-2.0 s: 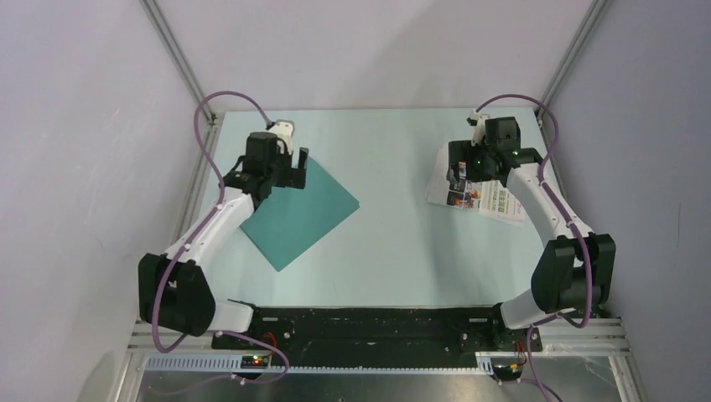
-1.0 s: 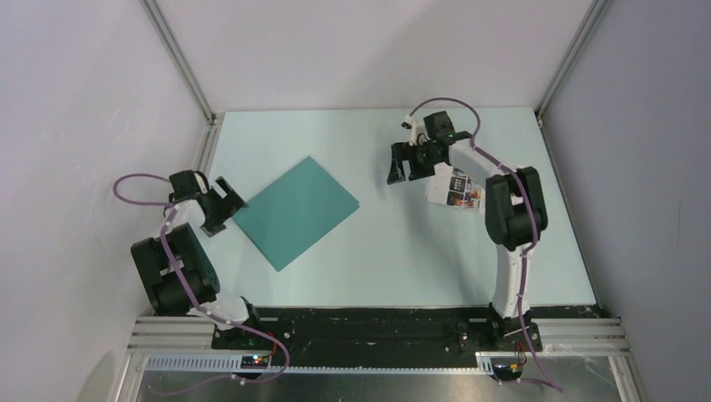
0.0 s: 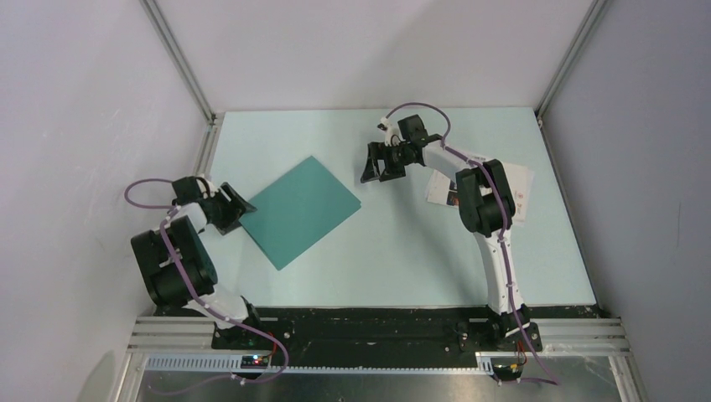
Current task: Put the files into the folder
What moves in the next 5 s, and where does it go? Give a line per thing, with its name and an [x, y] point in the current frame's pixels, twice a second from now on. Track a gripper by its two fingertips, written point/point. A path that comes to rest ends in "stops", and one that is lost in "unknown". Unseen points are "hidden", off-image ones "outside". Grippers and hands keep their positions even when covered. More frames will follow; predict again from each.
teal folder: [297, 212] [314, 205] [325, 202] [334, 198] [336, 196] [337, 194] [333, 188] [330, 182] [331, 182] [332, 181] [349, 175]
robot's left gripper: [241, 223]/[254, 209] [263, 216]/[270, 202] [286, 209]/[287, 206] [286, 196]/[286, 196] [290, 199]/[290, 199] [297, 212]/[296, 195] [286, 222]/[296, 206] [280, 174]/[304, 178] [322, 172]/[343, 188] [330, 170]/[330, 170] [326, 143]/[326, 143]
robot's right gripper: [362, 181]/[379, 180] [361, 183]/[379, 181] [364, 184]/[382, 181] [389, 175]/[409, 181] [370, 183]/[385, 199] [362, 175]/[375, 189] [354, 158]/[366, 172] [341, 142]/[351, 156] [337, 138]/[346, 154] [342, 135]/[351, 151] [401, 122]/[407, 139]

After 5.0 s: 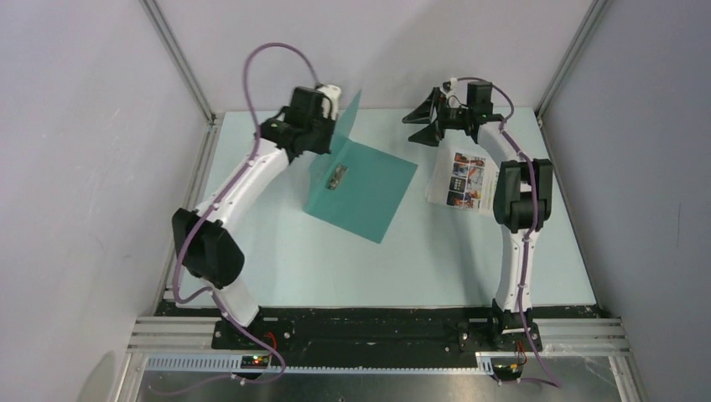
teal folder: [350, 174] [346, 179] [350, 185] [351, 187] [351, 187] [351, 187] [347, 193] [347, 212] [351, 224] stops
robot's left gripper: [326, 143]/[326, 143] [278, 169]/[281, 166] [255, 210]/[273, 200] [250, 185]/[270, 178] [254, 191]/[273, 182] [255, 197]/[275, 188] [257, 199]/[276, 190] [288, 200]/[307, 191] [330, 211]/[343, 204] [351, 212]/[359, 208] [349, 210]/[355, 206]
robot's right gripper: [401, 122]/[407, 139] [371, 154]/[385, 163] [367, 174]/[384, 179] [357, 180]/[371, 177] [345, 187]/[355, 183] [352, 192]/[361, 188] [357, 195]/[359, 194] [363, 211]/[365, 210] [355, 230]/[371, 225] [373, 218]/[389, 216] [379, 232]/[379, 232]

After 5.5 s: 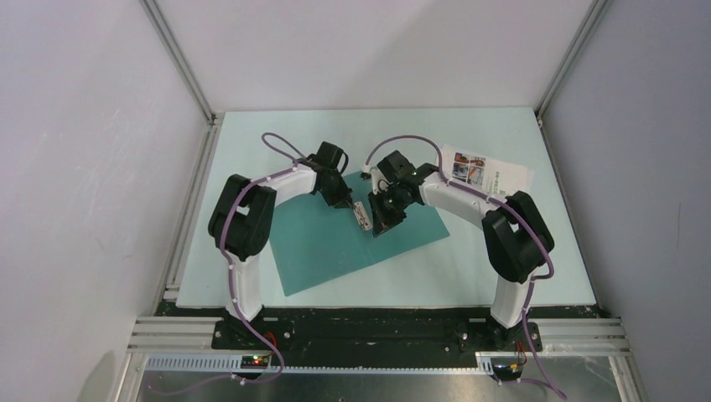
robot's right gripper: [375, 235]/[375, 235] [363, 229]/[363, 229] [365, 229]/[365, 228] [365, 226]/[365, 226] [363, 226]/[364, 225] [363, 228]/[363, 228] [364, 229]/[365, 228] [368, 224]/[368, 224] [370, 224]/[370, 223] stops

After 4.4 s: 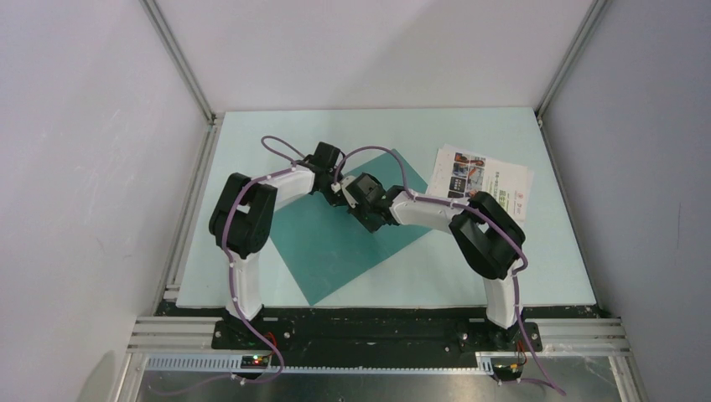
robot's left gripper: [354, 203]/[354, 203] [354, 203]/[354, 203] [355, 201]/[355, 201] [356, 200]/[356, 200] [327, 181]/[347, 180] [303, 187]/[323, 191] [296, 183]/[318, 187] [293, 182]/[314, 185] [279, 190]/[301, 191] [281, 195]/[301, 196] [290, 216]/[309, 214]
robot's right gripper: [372, 225]/[373, 225] [373, 225]/[373, 225] [383, 218]/[383, 218] [395, 131]/[398, 128] [403, 200]/[404, 184] [384, 208]/[377, 197] [377, 205]/[372, 198] [374, 204]/[373, 203] [366, 199]/[366, 199] [364, 201]/[364, 201] [367, 205]/[368, 198]

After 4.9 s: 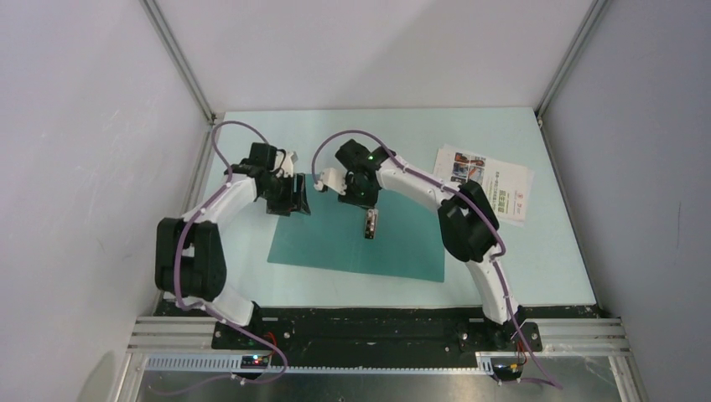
robot's left gripper: [290, 214]/[308, 212] [288, 215]/[307, 213] [300, 166]/[319, 167] [371, 153]/[390, 152] [397, 170]/[414, 166] [409, 183]/[424, 177] [414, 194]/[429, 185] [423, 196]/[436, 186] [424, 199]/[433, 191] [426, 200]/[435, 192] [433, 203]/[440, 196]
robot's right gripper: [367, 208]/[368, 202] [376, 178]/[380, 165] [440, 155]/[461, 147] [502, 164]/[524, 169] [511, 173]/[531, 179] [511, 168]/[529, 174] [512, 175]/[529, 180] [499, 169]/[509, 178] [490, 170]/[499, 180] [486, 175]/[495, 185] [486, 175]/[495, 185]

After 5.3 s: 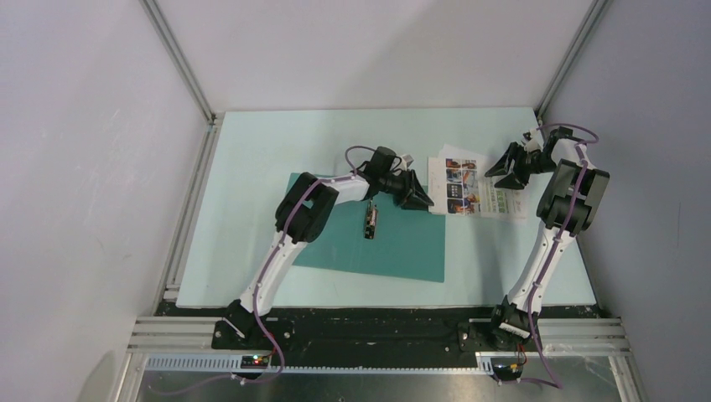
printed sheet with colour photos: [477, 187] [477, 187] [477, 186] [477, 185] [477, 185] [477, 186] [476, 186] [472, 186] [420, 157] [395, 157] [396, 161]
robot's left gripper: [430, 209]/[434, 205] [430, 208]/[432, 205] [434, 197]/[437, 195] [434, 196]/[437, 193] [435, 196]/[439, 193] [430, 201]/[436, 197] [430, 205]/[433, 203] [429, 199]/[429, 199] [376, 129]/[376, 129] [366, 158]/[366, 158] [373, 189]/[373, 189]
robot's right gripper: [486, 175]/[495, 185] [485, 176]/[494, 186] [485, 175]/[494, 186] [485, 175]/[494, 186] [484, 175]/[494, 185] [461, 179]/[470, 188] [459, 178]/[469, 188] [459, 172]/[470, 181] [438, 142]/[459, 149] [394, 172]/[413, 192] [392, 168]/[409, 191]

